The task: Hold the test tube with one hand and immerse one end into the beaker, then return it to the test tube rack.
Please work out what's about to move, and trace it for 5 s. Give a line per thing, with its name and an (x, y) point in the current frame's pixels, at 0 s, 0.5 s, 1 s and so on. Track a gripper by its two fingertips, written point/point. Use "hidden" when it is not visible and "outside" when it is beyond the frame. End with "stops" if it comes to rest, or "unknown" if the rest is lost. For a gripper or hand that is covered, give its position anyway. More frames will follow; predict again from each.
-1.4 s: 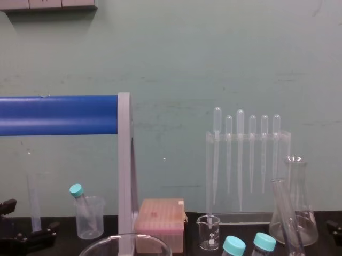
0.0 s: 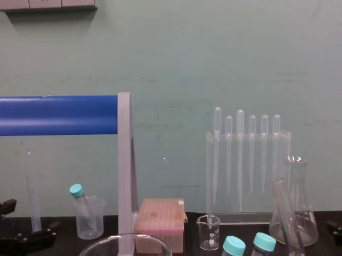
glass test tube: (296, 252) (296, 252) (296, 252) (296, 252) (296, 252) (296, 252) (296, 252) (296, 252) (296, 252) (298, 250) (297, 230)
right gripper: (329, 226)/(341, 208) (312, 186)/(331, 170) (295, 145)/(320, 133) (279, 137)/(307, 125) (264, 177)/(290, 160) (255, 205)/(280, 185) (255, 208)/(281, 188) (256, 206)/(280, 189) (262, 201)/(273, 191) (265, 199)/(273, 192) (268, 175)/(276, 170)

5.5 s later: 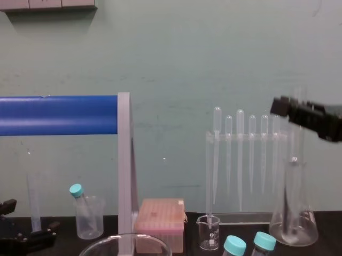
glass test tube: (294, 163) (275, 165) (264, 166) (265, 165) (265, 165) (251, 156) (181, 116) (134, 138) (120, 192) (120, 230) (121, 235)
right gripper: (274, 106)/(283, 103) (257, 109)/(266, 106) (248, 111)/(256, 107) (248, 110)/(256, 107) (248, 110)/(256, 106) (235, 99)/(243, 96) (168, 47)/(176, 47) (115, 66)/(122, 64) (92, 126)/(99, 122) (88, 172)/(95, 166) (89, 178)/(96, 171)

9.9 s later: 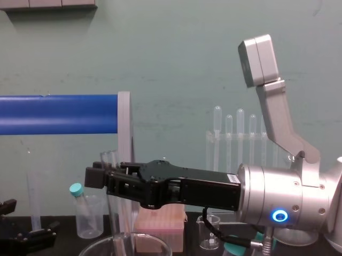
glass test tube: (122, 234) (122, 234) (122, 234) (122, 234) (122, 234) (122, 234) (121, 231) (172, 141) (234, 82) (315, 142) (332, 178)
right gripper: (89, 177)/(96, 170) (89, 177)/(96, 170) (89, 177)/(96, 170) (89, 177)/(96, 170) (89, 177)/(96, 170) (89, 177)/(96, 170) (88, 175)/(96, 168) (150, 80)/(158, 77) (219, 16)/(227, 17) (295, 75)/(304, 72) (311, 114)/(320, 111)

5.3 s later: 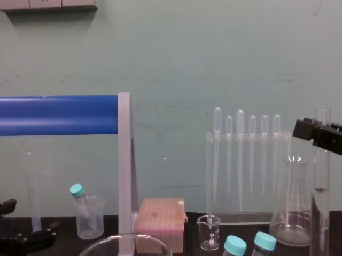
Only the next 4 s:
glass test tube: (321, 189) (314, 209) (307, 228) (302, 240) (299, 246) (296, 252) stops
right gripper: (297, 129)/(306, 125) (288, 151)/(297, 146) (280, 173)/(287, 168) (274, 181)/(285, 175) (271, 181)/(288, 173) (268, 181)/(291, 171) (292, 161)/(311, 152) (332, 158)/(341, 149) (336, 199)/(341, 189)

